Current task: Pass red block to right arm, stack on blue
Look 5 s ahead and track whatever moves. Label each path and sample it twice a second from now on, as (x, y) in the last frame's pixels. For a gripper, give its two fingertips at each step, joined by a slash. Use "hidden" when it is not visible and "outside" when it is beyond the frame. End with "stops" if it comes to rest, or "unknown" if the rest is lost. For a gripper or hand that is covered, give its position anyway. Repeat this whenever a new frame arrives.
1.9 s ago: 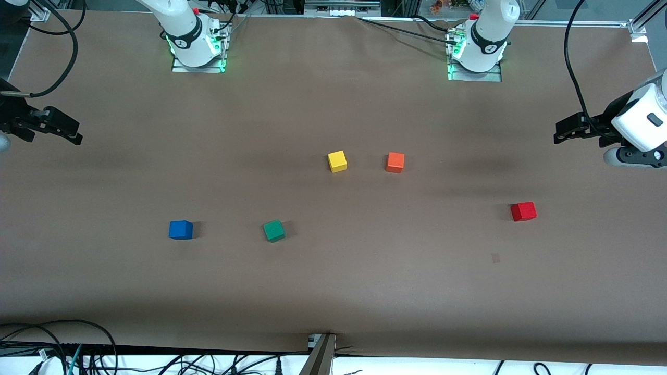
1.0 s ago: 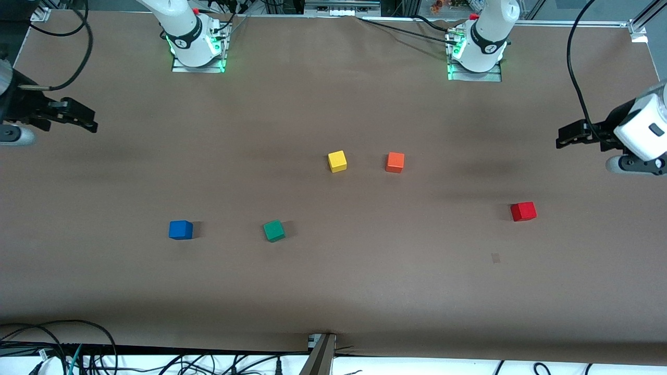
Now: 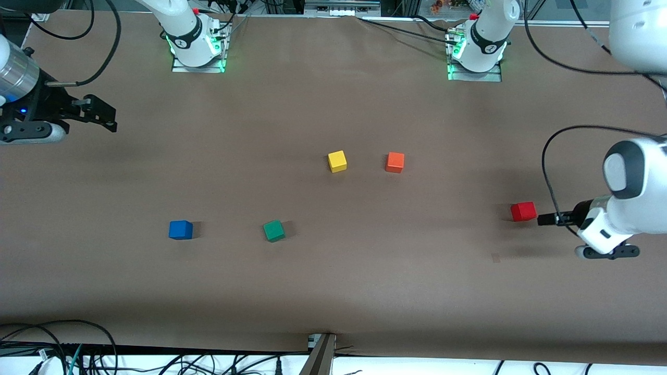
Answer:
red block: (523, 211) (523, 211) (523, 212) (521, 212) (520, 216) (510, 219) (476, 210) (424, 205) (359, 201) (323, 197) (297, 194)
robot's left gripper: (538, 221)/(569, 219) (521, 224)/(549, 222) (511, 214)/(538, 212) (510, 209)/(531, 208) (513, 212)/(529, 211) (505, 216)/(523, 218) (472, 199)/(484, 212) (425, 190)/(429, 210) (358, 190)/(360, 212) (312, 178)/(314, 200) (287, 178)/(290, 201)
robot's right gripper: (69, 130)/(113, 128) (71, 131)/(114, 129) (69, 131)/(113, 129) (69, 131)/(112, 129) (69, 131)/(112, 129) (71, 133)/(114, 131) (74, 142)/(114, 141) (101, 164)/(136, 162) (146, 160)/(170, 154) (185, 163)/(188, 161) (212, 183)/(203, 187)

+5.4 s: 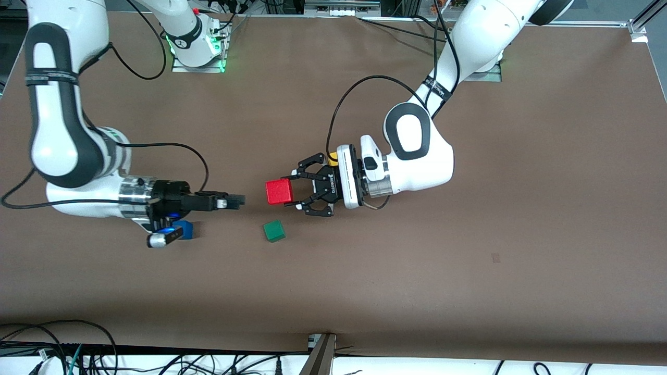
robot's right gripper: (246, 199)/(240, 203) (267, 211)/(268, 213) (269, 209)/(269, 209) (255, 203)/(252, 201) (259, 205)/(248, 203) (265, 207)/(251, 206) (274, 207)/(262, 207) (278, 208)/(267, 208) stops

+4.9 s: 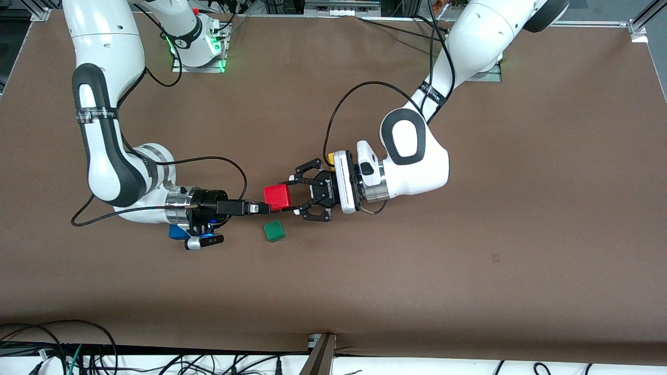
red block: (276, 197) (275, 197) (274, 197) (274, 197) (274, 198) (274, 198) (254, 196) (232, 194) (199, 194) (165, 194) (146, 192)
robot's left gripper: (279, 187)/(282, 209) (278, 187)/(281, 210) (277, 188)/(280, 210) (277, 188)/(280, 210) (277, 188)/(280, 210) (277, 188)/(280, 210) (274, 186)/(278, 211) (279, 182)/(286, 219) (298, 197)/(308, 232) (362, 211)/(375, 240) (446, 212)/(463, 239)
robot's right gripper: (281, 207)/(272, 208) (280, 208)/(272, 208) (280, 206)/(272, 207) (278, 201)/(271, 200) (277, 201)/(271, 201) (277, 201)/(271, 201) (269, 202)/(264, 201) (240, 203)/(239, 201) (193, 199)/(201, 194) (143, 194)/(158, 190) (129, 193)/(147, 190)

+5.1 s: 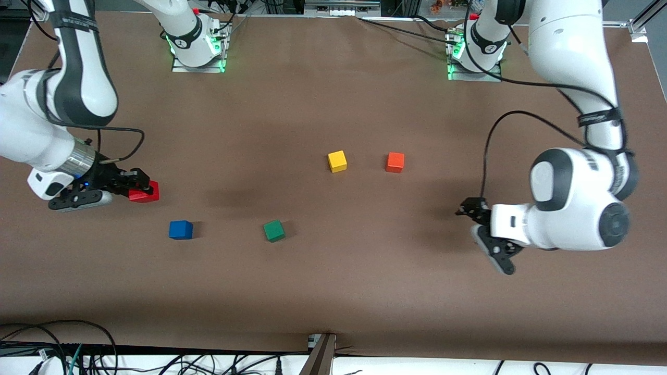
red block: (144, 192) (153, 205) (157, 220) (162, 227) (168, 228) stops
robot's left gripper: (456, 212)/(474, 239) (550, 206)/(582, 235) (605, 170)/(650, 195) (565, 142)/(609, 148) (566, 139)/(609, 141) (561, 140)/(603, 143) stops
robot's right gripper: (132, 195)/(150, 192) (144, 211)/(162, 208) (147, 223)/(165, 222) (152, 230)/(169, 229) (159, 230)/(176, 230) stops

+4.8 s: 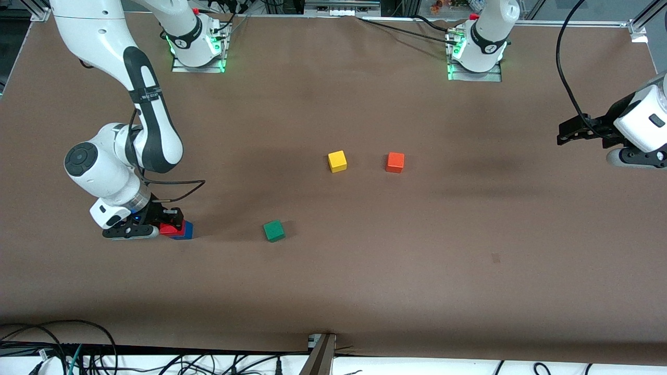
robot's right gripper: (162, 229)/(179, 228) (162, 229)/(179, 228) (162, 229)/(179, 228) (162, 229)/(179, 228) (156, 228)/(182, 227) (150, 231)/(179, 230) (134, 224)/(164, 222) (97, 201)/(130, 199) (80, 148)/(116, 150) (65, 133)/(102, 135) (65, 131)/(103, 133)

